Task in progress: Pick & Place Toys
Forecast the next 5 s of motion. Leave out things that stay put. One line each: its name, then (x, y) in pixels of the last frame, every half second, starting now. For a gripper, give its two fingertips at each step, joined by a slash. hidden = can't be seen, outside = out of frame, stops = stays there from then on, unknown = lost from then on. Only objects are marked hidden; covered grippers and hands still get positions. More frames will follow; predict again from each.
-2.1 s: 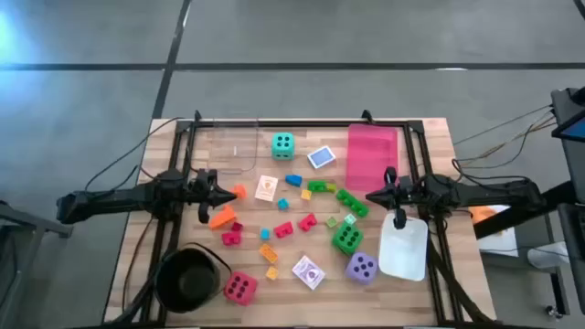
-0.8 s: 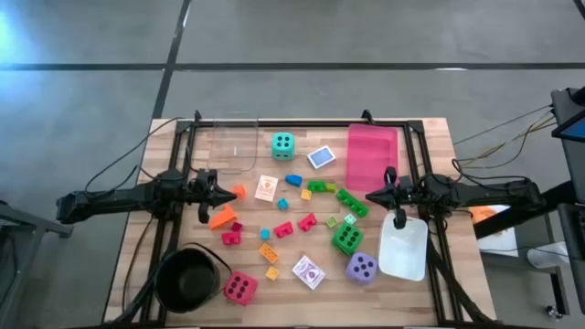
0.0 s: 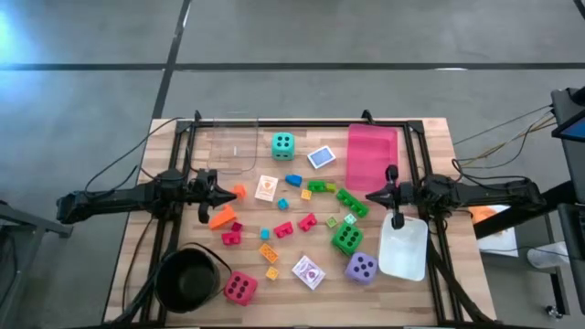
robot's left gripper: (237, 198)/(237, 198) (238, 198)/(237, 198) (236, 185)/(236, 185) (236, 183)/(236, 183) (238, 182)/(238, 182) (241, 193)/(244, 193) (235, 195)/(244, 194) (229, 186)/(243, 189) (231, 183)/(245, 187) (234, 187)/(248, 191) (235, 190)/(241, 192)
robot's right gripper: (365, 198)/(365, 198) (367, 195)/(367, 195) (380, 166)/(380, 166) (372, 157)/(372, 156) (369, 152)/(369, 152) (358, 157)/(359, 156) stops

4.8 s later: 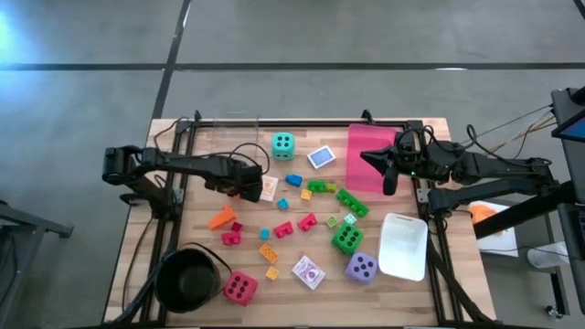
small orange block: (238, 191) hidden hidden hidden hidden (237, 161) (237, 167) stops
robot's left gripper: (233, 190)/(243, 193) (235, 191)/(241, 193) (238, 191)/(244, 193) (237, 171)/(243, 170) (229, 151)/(236, 151) (233, 161)/(239, 163) (233, 164)/(239, 166) (233, 164)/(239, 166) (234, 165)/(240, 167) (231, 164)/(243, 168) (229, 163)/(245, 169)

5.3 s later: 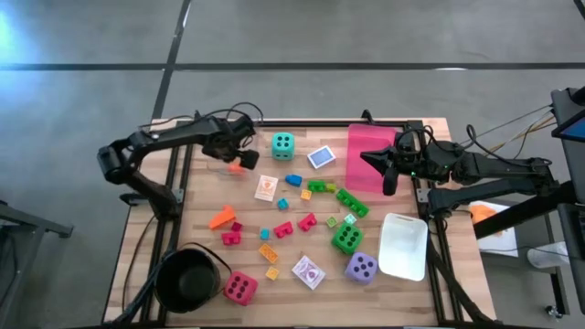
robot's left gripper: (229, 159)/(245, 164) (236, 162)/(248, 173) (247, 185)/(256, 200) (247, 199)/(257, 212) (247, 209)/(255, 225) (246, 214)/(253, 231) (248, 220)/(253, 238) stops
robot's right gripper: (360, 156)/(360, 156) (359, 160)/(359, 159) (359, 158)/(360, 157) (355, 171)/(355, 170) (343, 187)/(345, 176) (348, 204)/(355, 191) (349, 232)/(356, 215) (349, 246)/(354, 229) (349, 245)/(356, 230) (349, 240)/(356, 226) (348, 238)/(357, 218)

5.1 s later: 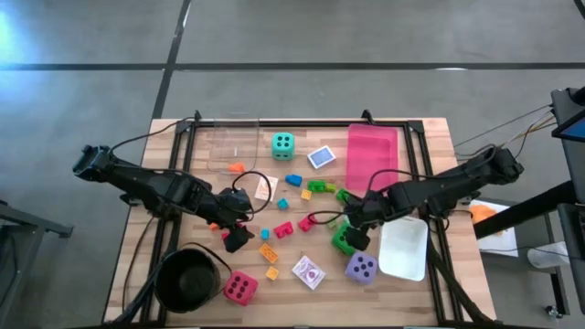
large green die: (347, 239) (346, 240) (346, 242) (346, 243) (346, 244) (343, 238) (344, 217) (352, 182) (361, 146) (368, 134) (370, 137)
robot's left gripper: (248, 219)/(254, 237) (248, 219)/(254, 237) (248, 219)/(253, 237) (248, 219)/(253, 237) (248, 219)/(253, 237) (248, 219)/(253, 237) (248, 218)/(254, 236) (251, 208)/(257, 225) (251, 197)/(257, 214) (250, 187)/(257, 203) (250, 187)/(258, 201)
robot's right gripper: (348, 238)/(357, 218) (345, 242)/(351, 223) (343, 248)/(349, 231) (343, 247)/(347, 237) (345, 246)/(348, 239) (344, 239)/(346, 234) (345, 220)/(347, 217) (347, 183)/(350, 180) (362, 143)/(366, 141) (366, 131)/(371, 129) (367, 136)/(371, 133)

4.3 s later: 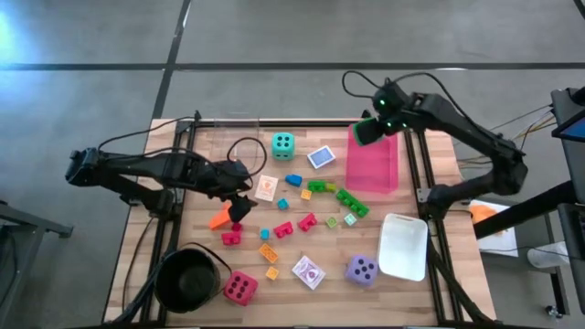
large green die: (367, 133) (369, 136) (370, 138) (367, 139) (361, 142) hidden (360, 145) stops
robot's left gripper: (250, 188)/(257, 204) (250, 186)/(258, 201) (252, 186)/(261, 200) (256, 185)/(264, 199) (256, 185)/(264, 199) (256, 185)/(264, 199) (256, 185)/(264, 199) (256, 185)/(264, 199) (256, 185)/(264, 199) (256, 185)/(264, 199) (255, 182)/(266, 194)
robot's right gripper: (368, 131)/(373, 129) (367, 134)/(371, 132) (368, 137)/(371, 134) (363, 139)/(365, 135) (360, 141)/(361, 137) (357, 144)/(358, 140) (357, 149)/(358, 138) (357, 153)/(360, 135) (356, 152)/(360, 134) (362, 172)/(370, 156) (363, 215)/(370, 198)

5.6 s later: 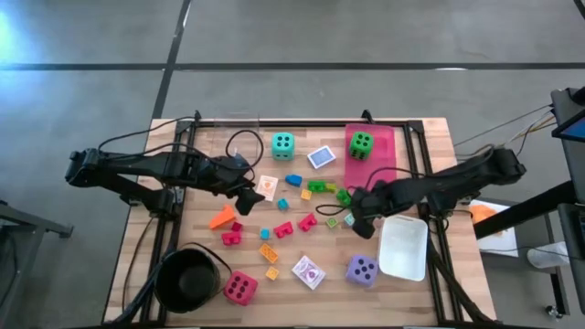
long green block: (352, 203) (352, 203) (352, 203) (351, 202) (350, 200) (340, 185) (327, 187) (313, 189) (308, 190) stops
robot's left gripper: (255, 185)/(265, 198) (255, 186)/(264, 199) (255, 186)/(264, 199) (255, 186)/(264, 199) (255, 189)/(264, 201) (270, 185)/(279, 190) (283, 185)/(292, 184) (295, 195)/(303, 194) (298, 193)/(306, 192) stops
robot's right gripper: (358, 221)/(367, 204) (359, 217)/(368, 200) (358, 217)/(365, 202) (361, 213)/(364, 205) (358, 213)/(361, 206) (344, 201)/(347, 193) (324, 205)/(326, 195) (319, 203)/(321, 193) (319, 205)/(321, 194) (319, 204)/(320, 194) (319, 211)/(321, 192)

